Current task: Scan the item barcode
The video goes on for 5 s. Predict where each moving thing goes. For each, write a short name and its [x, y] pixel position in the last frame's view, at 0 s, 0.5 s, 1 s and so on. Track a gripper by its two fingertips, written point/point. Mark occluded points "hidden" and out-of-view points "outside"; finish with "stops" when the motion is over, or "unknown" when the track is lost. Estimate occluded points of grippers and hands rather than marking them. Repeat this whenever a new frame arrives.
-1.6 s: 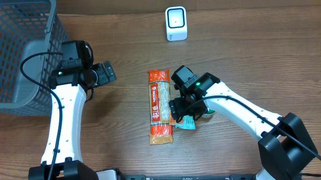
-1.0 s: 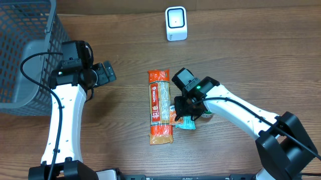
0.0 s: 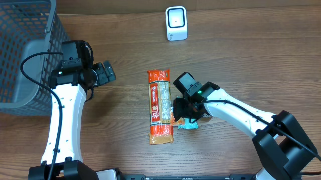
small orange box: [177, 116] [178, 112] [183, 104] [192, 84] [198, 75] [198, 75] [198, 75] [199, 75] [199, 76] [196, 76] hidden
right gripper: [176, 119]/[176, 105] [177, 115]/[176, 101] [179, 108]/[178, 94] [192, 86]/[191, 73] [205, 75]/[204, 64] [204, 73]/[201, 69] [207, 72]/[205, 68] [204, 77]/[202, 73] [203, 79]/[200, 75] [201, 81]/[198, 76] [218, 80]/[224, 79]

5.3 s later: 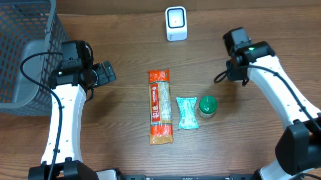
right gripper: [231, 79]/[244, 82] [228, 94]/[241, 94] [227, 102]/[241, 101] [225, 102]/[239, 102] [225, 102]/[238, 102] [228, 95]/[241, 98] [248, 78]/[261, 86] [265, 88]/[272, 95] [254, 89]/[260, 93] [253, 91]/[258, 96] [250, 92]/[257, 96]

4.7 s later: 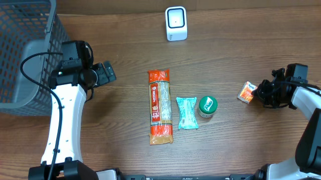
small orange box: [247, 93] [250, 92] [253, 91] [255, 91] [254, 91] [253, 91] [253, 91] [253, 91] [252, 91] stops
right gripper: [252, 93]/[258, 96] [248, 92]/[256, 95] [243, 92]/[254, 94] [239, 92]/[251, 93] [238, 92]/[249, 93] [237, 91]/[248, 93] [241, 89]/[254, 92] [246, 86]/[261, 90] [246, 87]/[259, 91] [242, 87]/[262, 92] [229, 82]/[255, 86]

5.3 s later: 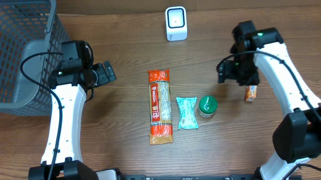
right gripper: [221, 80]/[251, 82] [198, 88]/[229, 91] [194, 96]/[225, 99] [197, 103]/[224, 105] [199, 104]/[223, 105] stops

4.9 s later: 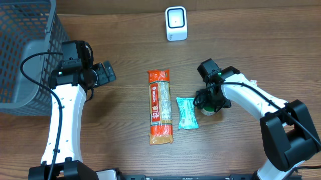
green-lidded jar: [210, 105] [209, 99] [209, 94] [208, 83] [198, 61] [183, 34] [175, 10] [174, 8] [177, 5] stops
right gripper: [198, 105]/[222, 104] [198, 99]/[221, 98] [198, 93]/[221, 92] [198, 83]/[220, 82] [188, 62]/[209, 61] [175, 37]/[193, 35] [168, 14]/[185, 11] [167, 12]/[183, 9] [170, 10]/[186, 7] stops

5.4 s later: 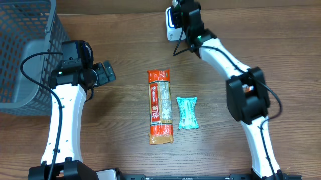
small orange box: [251, 91] [251, 91] [251, 91] [251, 91] [251, 91] [251, 91] [251, 91] [251, 91] [251, 91] [245, 89] [240, 87]
green-lidded jar: [179, 7] hidden hidden [304, 86] stops
right gripper: [172, 11]/[188, 8] [225, 11]/[246, 9] [269, 53]/[288, 60] [295, 77]/[315, 92] [295, 77]/[317, 95] [297, 69]/[319, 85] [301, 57]/[320, 66] [286, 67]/[299, 74] [266, 83]/[273, 88] [252, 81]/[256, 89] [239, 80]/[239, 90]

